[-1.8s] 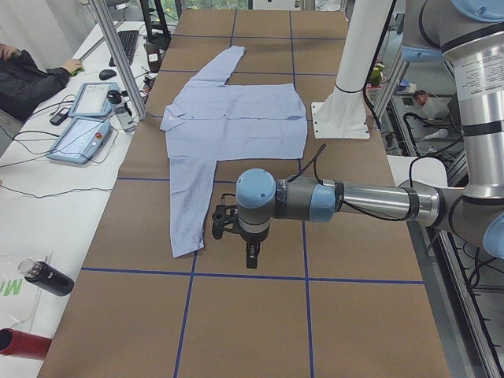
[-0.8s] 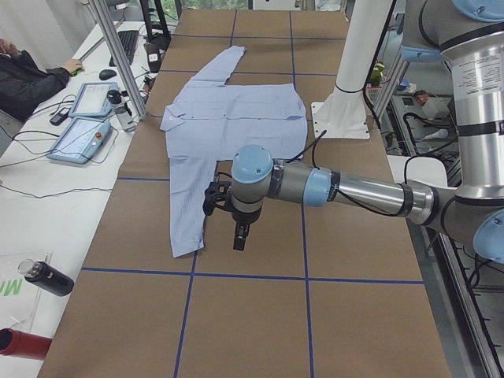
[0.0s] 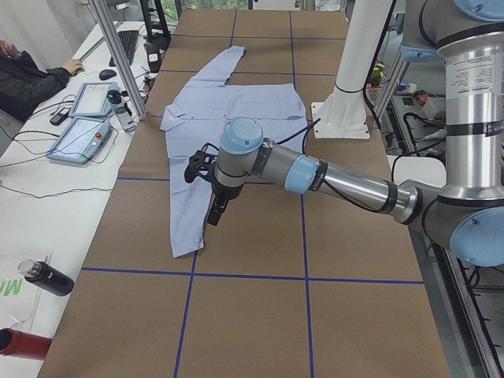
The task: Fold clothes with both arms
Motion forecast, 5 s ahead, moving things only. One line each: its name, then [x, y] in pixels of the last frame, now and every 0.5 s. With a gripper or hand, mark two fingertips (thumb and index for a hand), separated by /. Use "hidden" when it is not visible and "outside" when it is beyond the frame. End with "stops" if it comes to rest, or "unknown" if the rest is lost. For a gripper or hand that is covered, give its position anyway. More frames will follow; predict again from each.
hand on the left: [6, 53]/[12, 55] [6, 53]/[12, 55] [5, 51]/[10, 53] [3, 51]/[5, 49] [2, 50]/[1, 45] stops
robot's right gripper: [257, 2]/outside [253, 18]/[248, 11] [248, 36]/[242, 30] [247, 48]/[240, 40] [246, 50]/[239, 44] [246, 51]/[240, 45] [244, 51]/[242, 49] [242, 49]/[241, 49] [230, 49]/[230, 49] [217, 65]/[217, 65] [207, 82]/[207, 82]

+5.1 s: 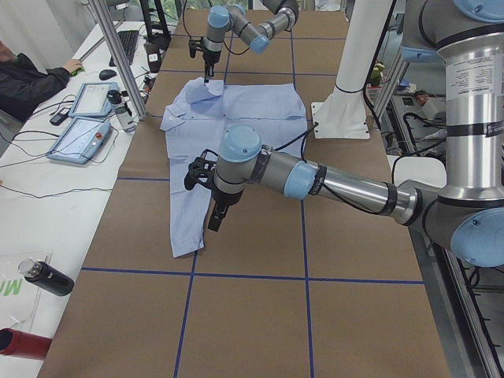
hand on the left: [2, 50]/[0, 44] [2, 50]/[0, 44] [3, 48]/[2, 42] [5, 46]/[4, 39] [7, 44]/[5, 37] [6, 44]/[4, 38] [5, 43]/[3, 38] [5, 43]/[2, 37] [5, 42]/[2, 37] stops
robot's right gripper: [206, 86]/[206, 85] [202, 97]/[202, 97] [203, 102]/[203, 102] [205, 111]/[205, 111] [205, 119]/[205, 108] [204, 120]/[205, 110] [203, 125]/[208, 119] [204, 130]/[210, 124] [199, 133]/[204, 127] [198, 137]/[203, 133] [201, 140]/[206, 136]

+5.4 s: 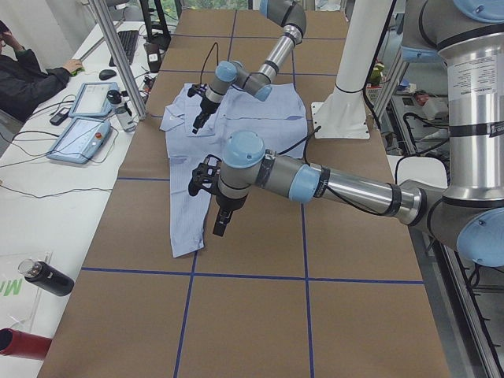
hand on the left: [3, 37]/[2, 31] [6, 38]/[7, 31] [8, 38]/[11, 32] [17, 48]/[22, 43] [32, 66]/[38, 63] [46, 84]/[54, 84] [50, 87]/[58, 88] stops
hand on the right: [80, 62]/[82, 68] [80, 62]/[82, 68] [80, 62]/[82, 68] [76, 68]/[78, 73] [70, 78]/[70, 84] [64, 88]/[62, 95] [62, 90]/[60, 96] [59, 90]/[59, 95] stops
robot's left gripper: [219, 232]/[229, 207] [219, 232]/[229, 206] [219, 231]/[229, 206] [219, 231]/[229, 206] [219, 233]/[229, 208] [219, 233]/[229, 208] [219, 233]/[229, 207] [210, 231]/[221, 206] [184, 247]/[197, 222] [163, 255]/[178, 231] [168, 253]/[179, 231]
robot's right gripper: [195, 134]/[200, 129] [197, 132]/[202, 126] [198, 131]/[203, 124] [199, 131]/[203, 125] [202, 131]/[203, 130] [203, 133]/[203, 133] [202, 139]/[206, 132] [198, 134]/[203, 125] [193, 111]/[199, 100] [197, 79]/[201, 70] [214, 44]/[214, 36]

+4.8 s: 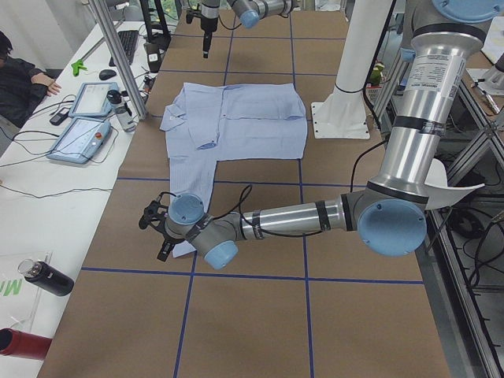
light blue long-sleeved shirt: [224, 139] [224, 139] [224, 139] [224, 139] [224, 139] [224, 139] [225, 137] [226, 135] [228, 131] [231, 127] [233, 124]
robot's left gripper: [165, 254]/[178, 231] [174, 255]/[183, 232] [187, 254]/[193, 234] [196, 258]/[201, 239] [200, 255]/[203, 243] [198, 251]/[200, 243] [199, 244]/[199, 243] [201, 224]/[201, 224] [194, 181]/[194, 181] [195, 132]/[195, 132] [201, 97]/[201, 97]
robot's right gripper: [207, 57]/[209, 49] [224, 31]/[222, 23] [228, 27]/[225, 20] stops

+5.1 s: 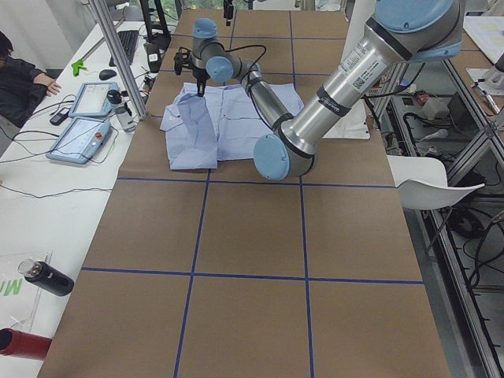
robot's left gripper: [201, 92]/[201, 92] [207, 86]/[207, 85] [215, 87]/[215, 87] [224, 87]/[223, 81] [232, 84]/[231, 70] [238, 102]/[240, 87] [251, 123]/[255, 108] [266, 146]/[269, 129] [283, 158]/[283, 142] [289, 159]/[289, 150] [295, 159]/[295, 150]
robot's right gripper: [228, 27]/[226, 20] [228, 27]/[226, 20] [228, 27]/[226, 20] [228, 28]/[226, 20] [230, 34]/[229, 27] [237, 53]/[238, 46] [260, 69]/[261, 61] [277, 75]/[278, 68] stops

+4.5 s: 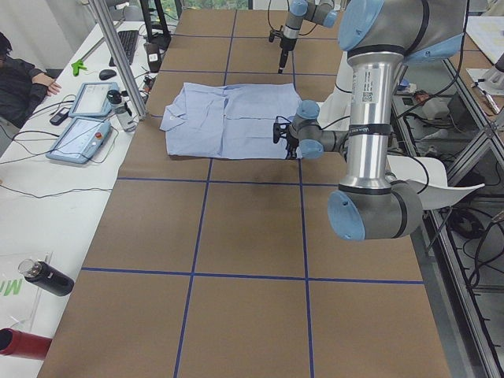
robot's left gripper: [289, 159]/[289, 150] [295, 159]/[295, 150] [297, 160]/[297, 152] [298, 160]/[298, 154] [298, 156]/[298, 156] [298, 154]/[298, 154] [297, 153]/[297, 153] [297, 151]/[297, 151] [297, 150]/[297, 150] [297, 150]/[297, 150] [300, 143]/[300, 143]
robot's right gripper: [280, 74]/[280, 67] [280, 74]/[281, 67] [280, 73]/[281, 66] [280, 73]/[281, 66] [281, 73]/[282, 66] [284, 72]/[285, 66] [287, 80]/[288, 75] [290, 85]/[291, 81] [293, 86]/[293, 84] [293, 85]/[293, 85] [295, 80]/[295, 80]

